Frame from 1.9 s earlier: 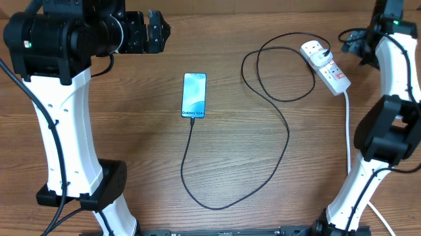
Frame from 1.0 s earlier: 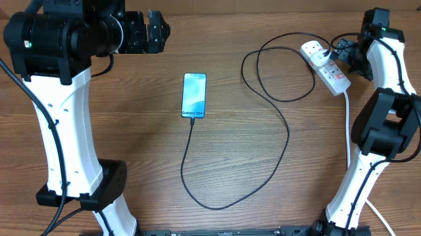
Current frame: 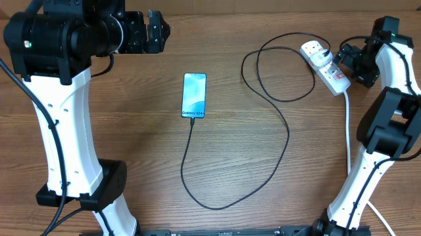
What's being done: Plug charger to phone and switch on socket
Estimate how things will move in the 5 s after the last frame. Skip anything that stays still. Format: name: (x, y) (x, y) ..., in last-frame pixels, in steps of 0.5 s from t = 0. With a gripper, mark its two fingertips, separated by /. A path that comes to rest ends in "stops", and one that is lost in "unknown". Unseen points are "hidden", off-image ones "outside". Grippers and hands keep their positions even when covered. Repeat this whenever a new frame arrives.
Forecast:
robot's right gripper: (334, 62)/(357, 78) (332, 63)/(354, 80) (337, 62)/(357, 80) (343, 61)/(363, 80) (336, 61)/(358, 78) (337, 62)/(359, 79) (336, 63)/(358, 79) stops

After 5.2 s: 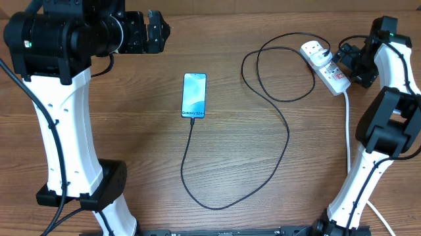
robot's right gripper: (333, 63)/(355, 80) (331, 64)/(353, 80) (327, 68)/(350, 85) (372, 35)/(402, 59) (343, 68)/(383, 87) (336, 124)/(375, 140) (331, 140)/(370, 156) (331, 139)/(370, 155) (311, 133)/(347, 137) (303, 137)/(337, 135) (294, 134)/(327, 129)

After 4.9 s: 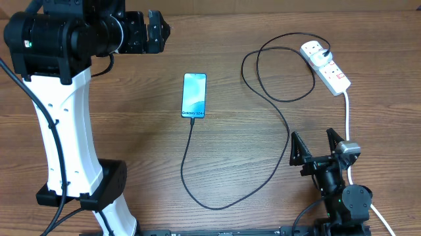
robot's left gripper: (125, 34)/(166, 32) (125, 34)/(166, 32) (125, 34)/(166, 32) (125, 34)/(166, 32) (125, 34)/(166, 32) (125, 34)/(166, 32) (135, 42)/(176, 44) (122, 89)/(162, 90) (107, 107)/(146, 104) (117, 125)/(153, 127) (113, 132)/(149, 134)

